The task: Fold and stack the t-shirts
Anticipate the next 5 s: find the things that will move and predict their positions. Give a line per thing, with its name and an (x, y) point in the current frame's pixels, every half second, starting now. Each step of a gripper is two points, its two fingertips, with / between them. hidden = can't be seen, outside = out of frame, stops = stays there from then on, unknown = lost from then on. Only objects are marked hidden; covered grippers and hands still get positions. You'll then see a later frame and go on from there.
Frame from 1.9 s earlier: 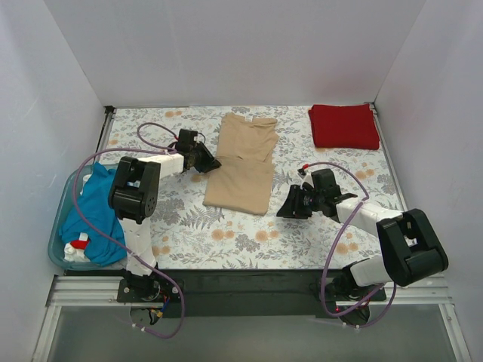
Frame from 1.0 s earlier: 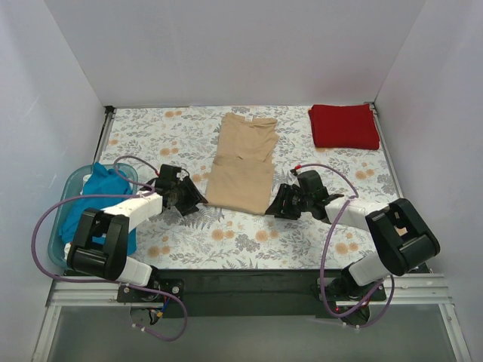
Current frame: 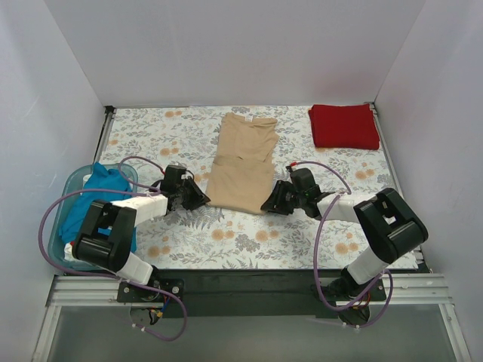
tan t-shirt: (243, 164) (243, 171) (242, 181) (242, 192) (241, 194) (238, 196) (237, 184) (238, 176) (237, 166) (233, 158) (233, 158)
robot's left gripper: (206, 202)/(210, 200) (215, 222)/(217, 221) (213, 240)/(214, 239) (213, 241)/(215, 240) (215, 246)/(217, 245) (217, 241)/(219, 240) (213, 201)/(215, 200) (214, 170)/(215, 169) (206, 147)/(207, 145) (187, 147)/(193, 137) (214, 154)/(215, 153)
robot's right gripper: (262, 207)/(266, 209) (273, 218)/(273, 218) (278, 233)/(287, 234) (273, 239)/(280, 240) (275, 243)/(275, 243) (275, 235)/(275, 235) (268, 193)/(268, 193) (261, 156)/(261, 156) (253, 129)/(253, 129) (258, 128)/(270, 131) (241, 151)/(252, 150)

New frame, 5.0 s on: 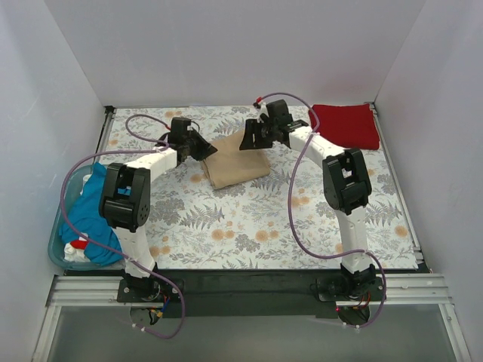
tan t-shirt: (233, 158) (236, 163) (237, 174) (237, 175) (236, 177) (236, 177) (248, 171) (278, 146) (299, 129) (307, 120) (311, 115)
robot's left gripper: (215, 151)/(216, 150) (209, 171)/(210, 170) (207, 174)/(208, 173) (209, 174)/(210, 173) (209, 196)/(210, 195) (210, 195)/(211, 194) (212, 171)/(213, 170) (212, 162)/(213, 161) (213, 162)/(214, 161) (213, 164)/(214, 163) (213, 167)/(215, 166)
robot's right gripper: (241, 148)/(252, 148) (248, 169)/(259, 168) (253, 181)/(267, 180) (270, 169)/(284, 170) (257, 172)/(272, 173) (254, 179)/(254, 179) (272, 166)/(272, 166) (301, 132)/(301, 132) (322, 110)/(322, 110) (325, 102)/(325, 102) (326, 95)/(326, 95)

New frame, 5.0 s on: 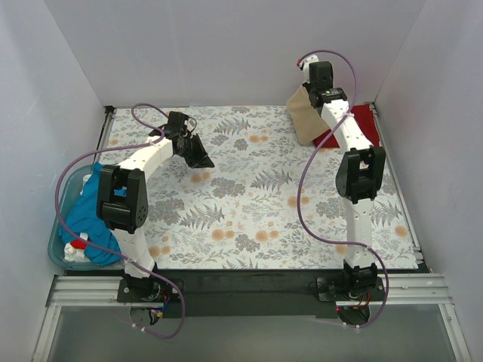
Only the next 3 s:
tan t-shirt: (311, 115) (315, 112) (318, 110) (328, 113) (340, 121) stops
robot's left gripper: (213, 166)/(215, 165) (213, 169)/(215, 168) (214, 169)/(215, 168) (215, 171)/(216, 170) (215, 173)/(217, 172) (210, 174)/(211, 173) (203, 181)/(205, 180)
robot's right gripper: (326, 96)/(326, 96) (327, 94)/(327, 94) (330, 91)/(330, 91) (352, 99)/(353, 99) (335, 109)/(358, 105) (283, 132)/(305, 129) (289, 172)/(310, 170)

